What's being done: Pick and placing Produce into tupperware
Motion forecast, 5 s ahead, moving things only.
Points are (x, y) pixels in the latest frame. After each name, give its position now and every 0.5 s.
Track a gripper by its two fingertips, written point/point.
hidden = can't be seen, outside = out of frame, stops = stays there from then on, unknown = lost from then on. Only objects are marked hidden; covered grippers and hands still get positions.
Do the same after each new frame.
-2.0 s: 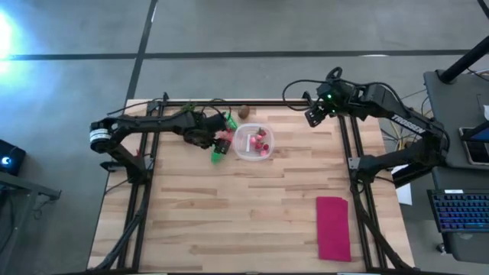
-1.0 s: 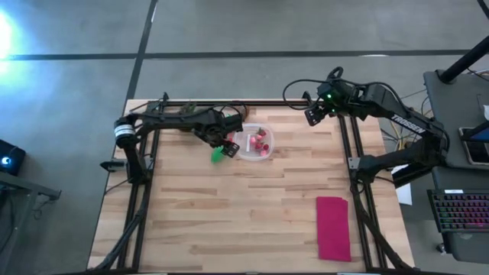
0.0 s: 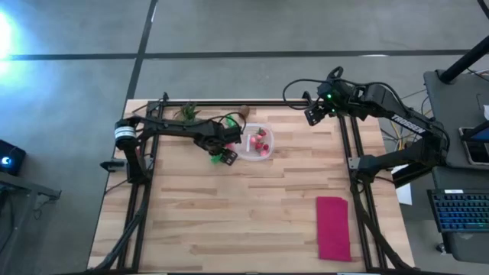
green oval toy vegetable: (217, 155) (217, 155) (218, 155) (218, 154) (224, 151) (235, 144) (243, 144) stops
robot's left gripper: (215, 150)/(225, 157) (216, 152)/(225, 158) (218, 151)/(227, 157) (218, 150)/(227, 156) (221, 151)/(228, 156) (240, 132)/(247, 137) (244, 135)/(252, 143) (230, 129)/(236, 141) (225, 132)/(225, 145) (228, 132)/(227, 144) (230, 133)/(229, 145)

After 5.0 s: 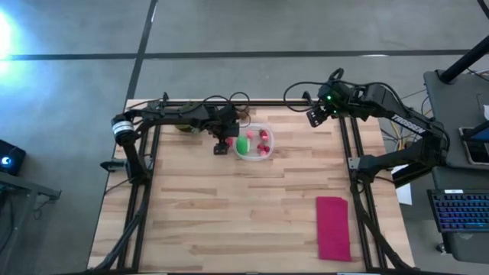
round red toy fruit: (227, 141) (227, 141) (227, 141) (227, 141) (228, 138) (237, 128) (248, 130) (254, 131) stops
robot's left gripper: (230, 133)/(229, 145) (230, 134)/(230, 146) (226, 136)/(226, 148) (228, 134)/(228, 145) (228, 133)/(228, 142) (237, 122)/(239, 132) (251, 124)/(254, 137) (250, 119)/(253, 133) (229, 124)/(235, 134) (224, 123)/(229, 131) (228, 123)/(231, 130)

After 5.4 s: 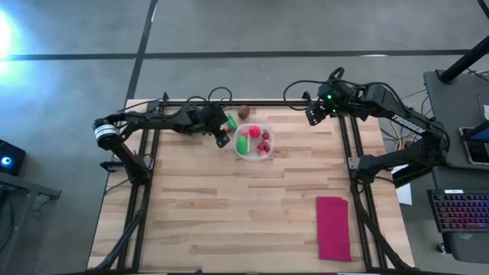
red strawberry: (228, 129) (229, 130) (229, 130) (229, 129) (231, 129) (232, 129) (237, 130) (249, 136) (259, 139) stops
robot's left gripper: (223, 124)/(228, 131) (227, 127)/(232, 134) (229, 128)/(233, 134) (227, 125)/(230, 130) (231, 128)/(234, 133) (233, 127)/(234, 130) (230, 122)/(231, 124) (245, 131)/(247, 134) (245, 128)/(247, 138) (234, 108)/(233, 118) (233, 115)/(232, 122)

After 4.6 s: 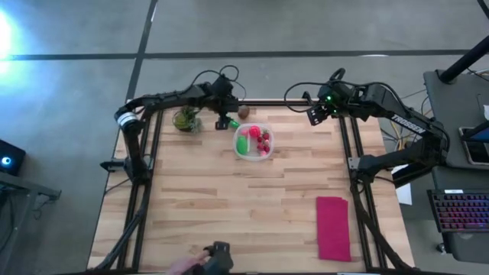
green toy cucumber: (231, 122) (231, 122) (231, 122) (231, 121) (228, 119) (247, 130) (251, 135) (255, 140) stops
robot's left gripper: (234, 109)/(233, 119) (233, 117)/(232, 124) (234, 116)/(233, 123) (232, 119)/(232, 126) (231, 116)/(230, 120) (252, 127)/(251, 134) (260, 130)/(260, 139) (241, 96)/(248, 104) (240, 106)/(247, 110) (239, 111)/(247, 115) (244, 108)/(251, 112)

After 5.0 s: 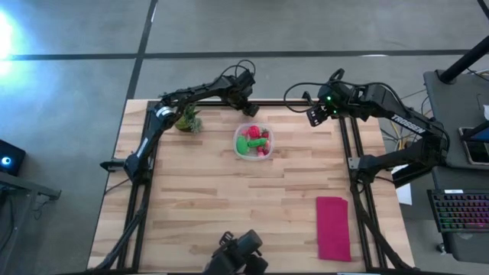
brown kiwi: (248, 111) (252, 112) (255, 112) (258, 114) (262, 116) stops
robot's left gripper: (244, 108)/(251, 112) (249, 106)/(256, 112) (251, 107)/(258, 112) (259, 117)/(263, 124) (265, 101)/(269, 109) (262, 104)/(268, 109) (261, 110)/(269, 114) (260, 114)/(268, 117) (261, 116)/(268, 120) stops

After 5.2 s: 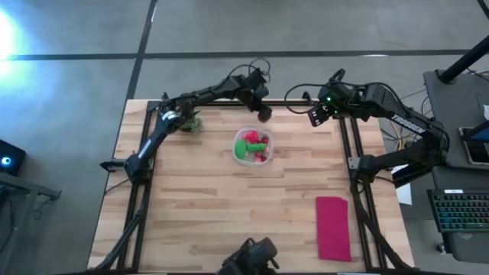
green oval toy vegetable: (241, 149) (241, 149) (240, 149) (239, 148) (238, 148) (238, 148) (237, 147) (234, 144) stops
green toy cucumber: (256, 147) (256, 147) (255, 147) (255, 147) (254, 147) (254, 147) (253, 146) (250, 143) stops
brown kiwi: (264, 117) (254, 126) (252, 130) (251, 133) (252, 133) (254, 133) (253, 138) (249, 141) (246, 144) stops
clear plastic container: (253, 147) (253, 147) (252, 147) (252, 147) (251, 147) (251, 147) (250, 146) (247, 143) stops
red strawberry: (264, 139) (264, 139) (264, 139) (263, 139) (263, 139) (263, 139) (262, 138) (258, 135) stops
pink strawberry: (258, 160) (258, 160) (257, 159) (256, 159) (256, 159) (256, 159) (255, 158) (251, 155) stops
robot's left gripper: (263, 111)/(269, 116) (250, 120)/(253, 129) (250, 144)/(253, 153) (247, 133)/(251, 142) (249, 132)/(253, 141) (250, 127)/(255, 136) (251, 136)/(255, 145) (246, 140)/(249, 149) (250, 126)/(254, 136) (245, 132)/(250, 142) (247, 126)/(253, 139)
robot's right gripper: (318, 111)/(328, 107) (320, 112)/(330, 108) (320, 115)/(329, 110) (324, 119)/(334, 113) (323, 118)/(335, 111) (323, 118)/(335, 112) (324, 118)/(335, 112) (323, 118)/(336, 111) (316, 114)/(331, 106) stops

